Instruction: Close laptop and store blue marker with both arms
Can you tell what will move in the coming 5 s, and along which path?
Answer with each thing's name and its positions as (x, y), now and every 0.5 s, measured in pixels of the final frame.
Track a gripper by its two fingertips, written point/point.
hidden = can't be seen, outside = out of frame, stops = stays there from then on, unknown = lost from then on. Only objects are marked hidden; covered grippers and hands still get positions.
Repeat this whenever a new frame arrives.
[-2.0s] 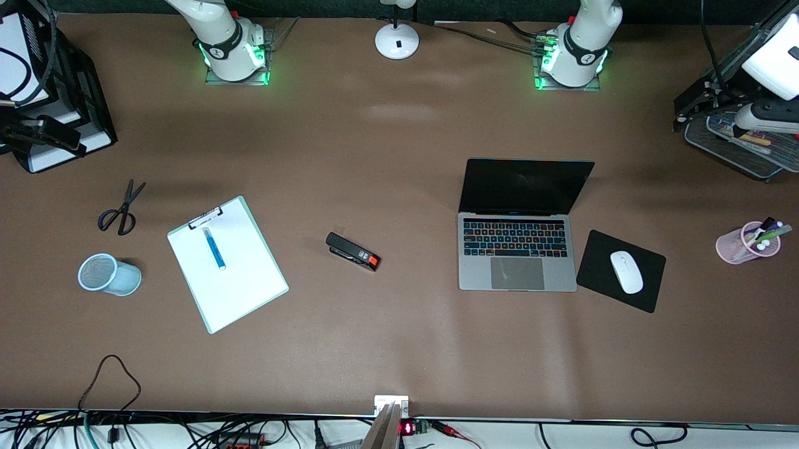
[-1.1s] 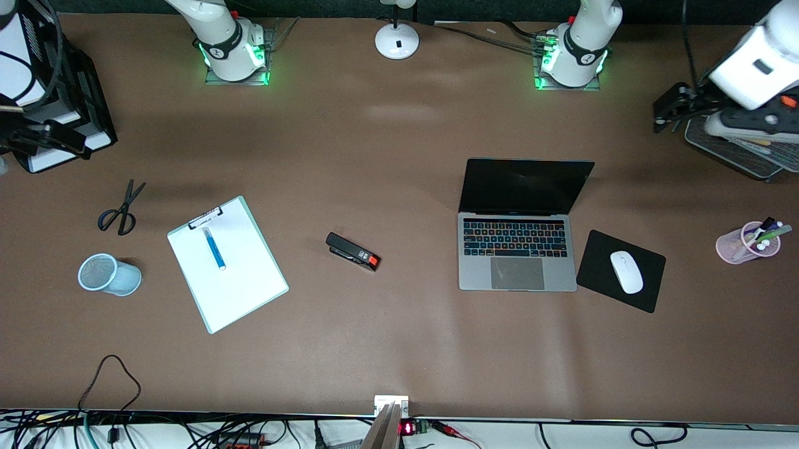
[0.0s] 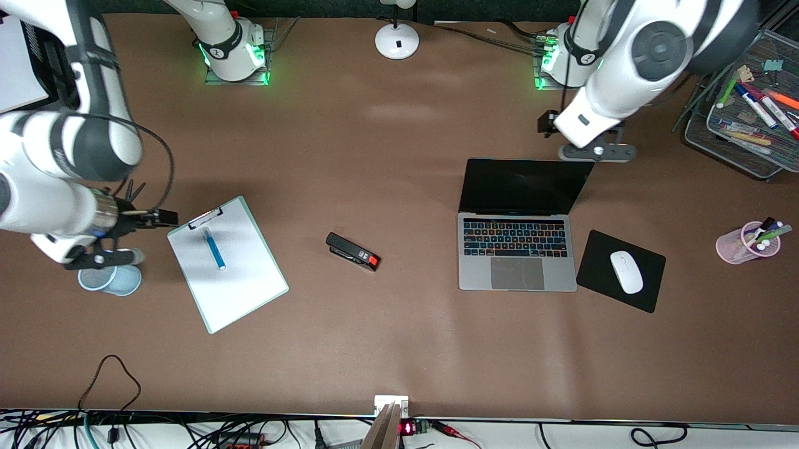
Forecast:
silver laptop: (521, 224) (521, 224) (521, 224) (521, 226) (520, 236) (518, 247) stops
blue marker: (215, 248) (215, 248) (215, 248) (215, 248) (215, 248) (215, 248) (215, 248) (215, 248) (214, 250) (209, 258) (180, 269)
robot's left gripper: (546, 134)/(588, 135) (521, 137)/(559, 137) (513, 143)/(550, 143) (508, 158)/(544, 158) (507, 180)/(543, 180) (510, 202)/(546, 199) (506, 221)/(540, 216) (508, 236)/(541, 230) (507, 251)/(537, 243) (505, 259)/(534, 251) (499, 262)/(528, 252)
robot's right gripper: (136, 228)/(175, 224) (168, 241)/(205, 234) (185, 257)/(219, 249) (198, 267)/(228, 253) (203, 268)/(226, 258) (206, 267)/(225, 258) (209, 266)/(224, 259) (211, 266)/(224, 260) (215, 265)/(221, 262) (215, 270)/(221, 267) (184, 285)/(190, 282)

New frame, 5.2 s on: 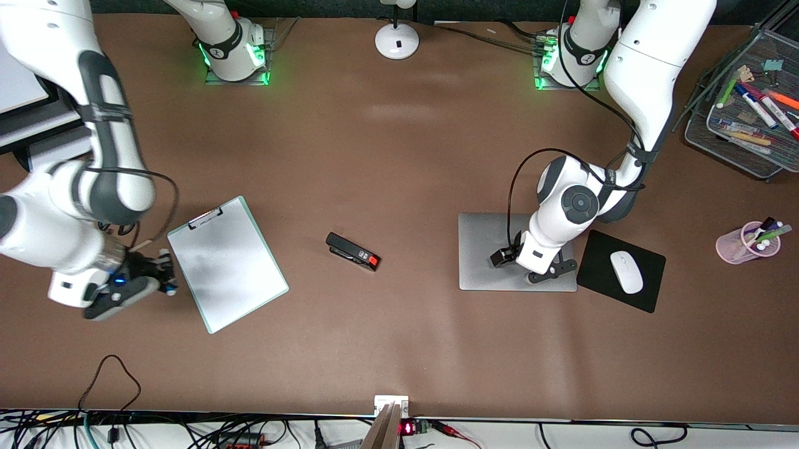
blue marker: (162, 274) (116, 280) (100, 270) (92, 262) (95, 259) (99, 258) (99, 261) (96, 264) (99, 264) (103, 262) (106, 263)
robot's left gripper: (497, 264)/(525, 255) (508, 266)/(538, 255) (524, 248)/(556, 236) (552, 227)/(588, 214) (594, 211)/(637, 204) (645, 185)/(696, 180) (666, 152)/(722, 154) (672, 127)/(731, 131) (682, 110)/(741, 115) (675, 107)/(732, 113) (671, 113)/(727, 119)
robot's right gripper: (166, 289)/(172, 285) (119, 295)/(125, 289) (99, 283)/(104, 275) (86, 263)/(91, 255) (94, 260)/(98, 253) (97, 259)/(100, 252) (103, 261)/(106, 254) (97, 266)/(101, 259) (99, 264)/(103, 258) (103, 263)/(107, 256) (95, 267)/(106, 249)

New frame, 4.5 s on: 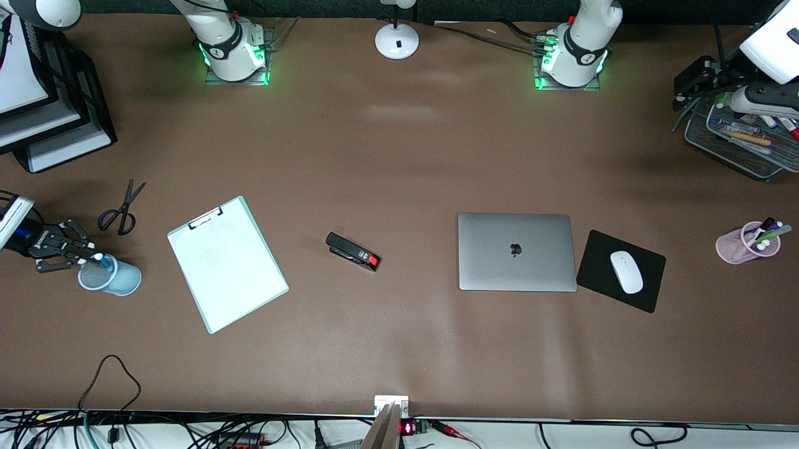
blue marker: (104, 262) (106, 263) (107, 263) (107, 263) (107, 264) (108, 265) (109, 267) (107, 276) (95, 276) stops
robot's left gripper: (675, 107)/(732, 113) (671, 113)/(727, 119) (672, 113)/(727, 119) (671, 113)/(726, 120) (669, 113)/(724, 120) (666, 113)/(721, 120) stops
robot's right gripper: (103, 263)/(107, 256) (95, 268)/(106, 248) (79, 272)/(98, 238) (75, 266)/(90, 229) (70, 267)/(88, 227) (91, 267)/(112, 231) (101, 257)/(133, 226) (97, 223)/(134, 202) (81, 198)/(128, 188) (32, 187)/(86, 182) (25, 181)/(76, 180)

